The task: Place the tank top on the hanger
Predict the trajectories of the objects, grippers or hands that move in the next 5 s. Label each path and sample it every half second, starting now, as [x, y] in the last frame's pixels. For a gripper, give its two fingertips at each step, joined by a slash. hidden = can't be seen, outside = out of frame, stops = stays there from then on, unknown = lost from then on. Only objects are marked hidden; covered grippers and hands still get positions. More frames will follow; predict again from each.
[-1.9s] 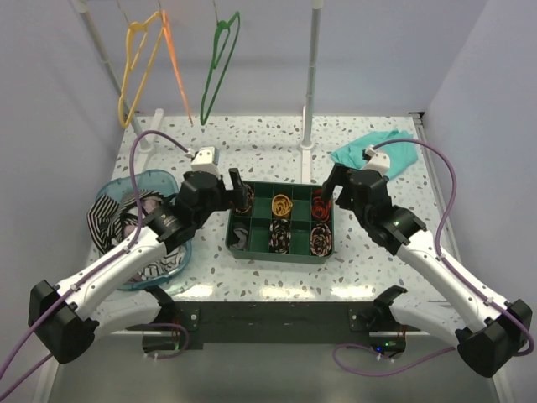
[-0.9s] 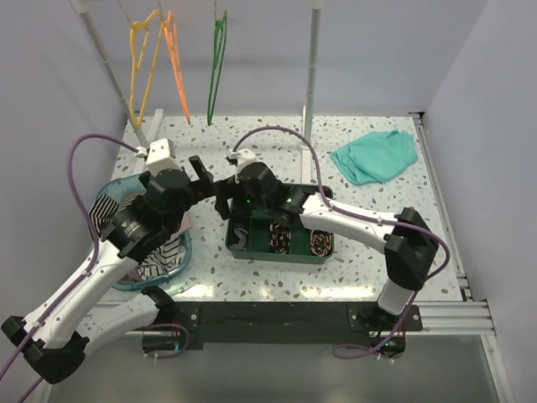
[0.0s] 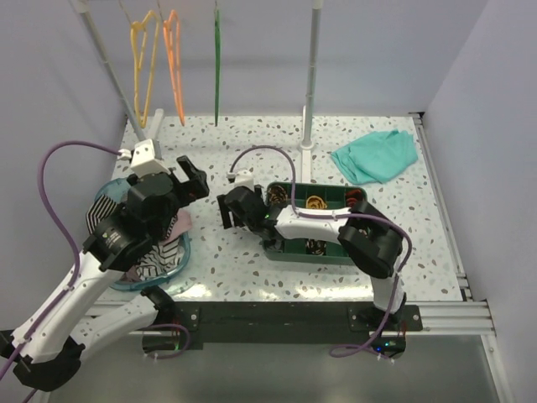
green compartment tray: [315, 223] [351, 227] [381, 232] [393, 234] stops
black and white striped tank top: [126, 222] [126, 222] [126, 222] [126, 222] [126, 222] [126, 222] [126, 221] [125, 208] [97, 163] [86, 140] [135, 164]
robot's left gripper: [172, 183]/[203, 173] [181, 195]/[211, 185] [183, 203]/[212, 191] [163, 222]/[186, 203] [123, 224]/[141, 198] [101, 225]/[115, 203] [116, 214]/[116, 213] [90, 176]/[90, 176] [26, 93]/[26, 93] outside [63, 37]/[63, 37]
robot's right gripper: [226, 214]/[249, 207] [273, 212]/[297, 208] [302, 211]/[327, 211] [307, 211]/[333, 211] [281, 217]/[303, 212] [277, 219]/[298, 213] [277, 217]/[298, 211] [277, 217]/[298, 211] [276, 218]/[297, 212] [274, 220]/[295, 214] [282, 200]/[304, 194]

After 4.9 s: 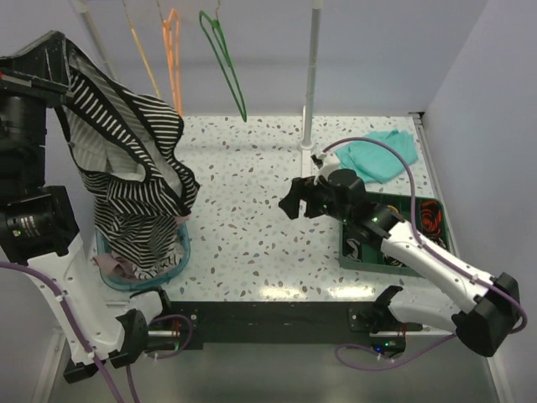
black and white striped tank top: [130, 165] [170, 164] [179, 199] [223, 216] [243, 227] [240, 227] [239, 225] [241, 225] [273, 192] [288, 198] [286, 225]
robot's left gripper: [56, 30]/[56, 30] [126, 101]/[126, 101] [157, 126]/[157, 126] [252, 171]/[252, 171] [244, 187]/[247, 187] [245, 195]/[258, 197] [273, 243]/[286, 252] [269, 218]/[270, 218] [272, 165]/[272, 165] [245, 163]/[245, 163] [237, 205]/[253, 209]
robot's right gripper: [280, 203]/[302, 197] [301, 189]/[325, 183] [298, 200]/[321, 194] [296, 218]/[317, 213] [292, 233]/[311, 229] [287, 231]/[305, 230] [280, 224]/[296, 223] [294, 227]/[294, 227] [314, 169]/[314, 169] [330, 142]/[330, 142] [306, 186]/[308, 186]

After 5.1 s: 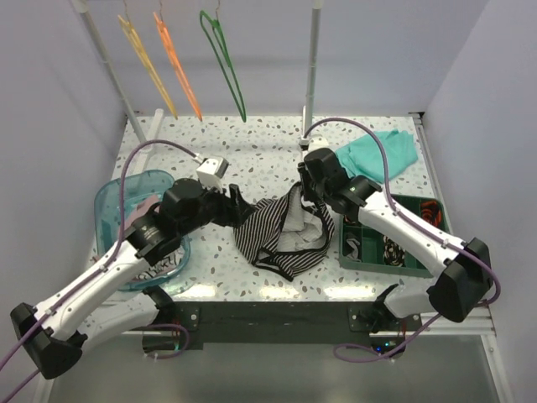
black and white striped tank top: [284, 233] [286, 235] [286, 235] [286, 235] [286, 235] [286, 235] [286, 235] [286, 235] [286, 235] [284, 231] [271, 223]
green hanger: [223, 59] [223, 59] [223, 58] [223, 58] [227, 55] [231, 54] [243, 63] [295, 125] [329, 169] [326, 177] [303, 188]
robot's left gripper: [236, 202]/[254, 208] [227, 157]/[245, 164] [201, 164]/[221, 164] [198, 180]/[219, 180] [198, 183]/[218, 183] [201, 185]/[222, 185] [213, 186]/[235, 187] [244, 226]/[263, 233] [265, 250]/[279, 254] [262, 236]/[266, 237] [237, 189]/[237, 189]
robot's right gripper: [304, 188]/[310, 186] [297, 186]/[318, 179] [247, 95]/[269, 90] [233, 91]/[251, 88] [234, 96]/[241, 94] [242, 75]/[243, 75] [255, 92]/[256, 92] [311, 157]/[311, 156] [351, 209]/[351, 209] [349, 215]/[349, 214] [337, 216]/[338, 216]

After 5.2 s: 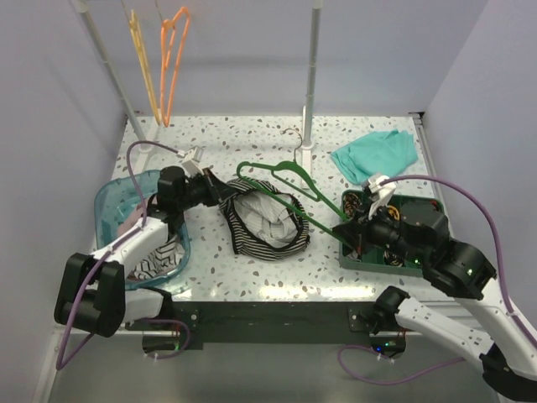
green hanger: [293, 194] [290, 212] [285, 214] [279, 215] [278, 215] [273, 219] [271, 220] stops
robot's left gripper: [237, 190]/[237, 190] [229, 182]/[229, 182] [231, 183]/[231, 183] [231, 180]/[231, 180] [218, 180]/[223, 180] [202, 186]/[215, 184] [214, 216]/[223, 216] [220, 230]/[231, 230] [218, 227]/[225, 226] [222, 223]/[222, 223] [220, 218]/[220, 218]
robot's right gripper: [334, 226]/[334, 226] [336, 244]/[336, 243] [328, 241]/[328, 240] [325, 244]/[325, 244] [325, 244]/[326, 243] [316, 251]/[317, 250] [314, 247]/[314, 247] stops

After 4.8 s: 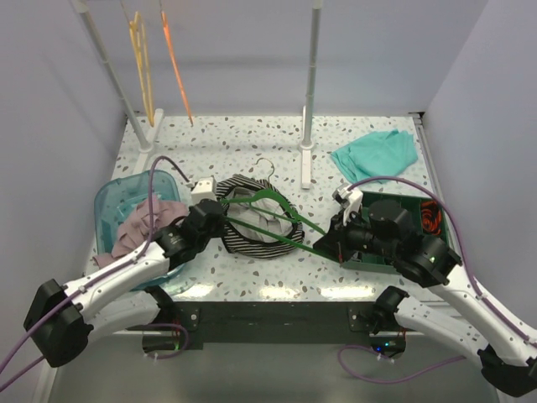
green hanger: [270, 216] [262, 222] [255, 213] [254, 212] [253, 213] [253, 213] [253, 211] [250, 215] [247, 217] stops
robot's left gripper: [221, 219]/[221, 219] [223, 212]/[223, 212] [226, 206]/[226, 206] [215, 186]/[230, 190] [244, 175]/[263, 188] [248, 175]/[266, 186] [258, 179]/[260, 181] [252, 183]/[252, 183] [248, 185]/[248, 185] [244, 185]/[244, 185] [243, 185]/[243, 185]
robot's right gripper: [314, 244]/[314, 244] [302, 246]/[302, 246] [294, 237]/[294, 236] [297, 238]/[297, 238] [295, 239]/[295, 239] [295, 239]/[295, 239] [294, 238]/[294, 237] [294, 233]/[307, 224] [308, 212]/[322, 210] [294, 210]/[306, 211] [291, 215]/[298, 215]

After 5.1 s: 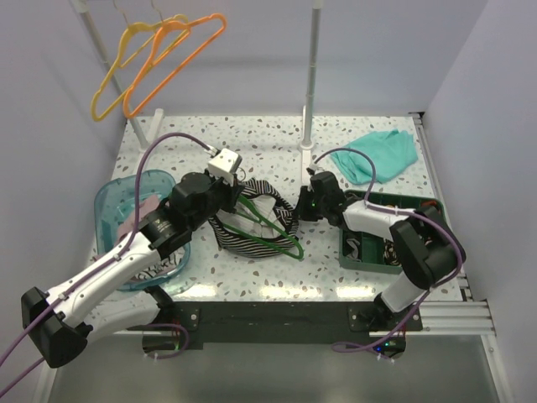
black and white striped tank top: [253, 218] [253, 219] [256, 219] [257, 218] [256, 217] [258, 219] [258, 219] [257, 218] [257, 215] [258, 206] [256, 201]
green hanger: [243, 217] [240, 209] [236, 204] [235, 201] [237, 198] [239, 198] [239, 196] [238, 191] [240, 190] [248, 187] [254, 166]
robot's left gripper: [243, 185]/[243, 185] [232, 175]/[232, 175] [224, 171]/[224, 171] [223, 169]/[223, 169] [228, 167]/[228, 167] [231, 166]/[231, 166] [232, 162]/[232, 162] [233, 159]/[233, 159] [234, 158]/[234, 158] [245, 159]/[245, 159] [247, 131]/[247, 131]
robot's right gripper: [293, 214]/[295, 214] [303, 201]/[303, 201] [316, 210]/[316, 210] [309, 196]/[309, 196] [292, 183]/[297, 183] [302, 187]/[310, 186] [301, 200]/[309, 198] [304, 200]/[304, 200] [302, 192]/[302, 192] [290, 166]/[290, 166] [292, 158]/[308, 149]

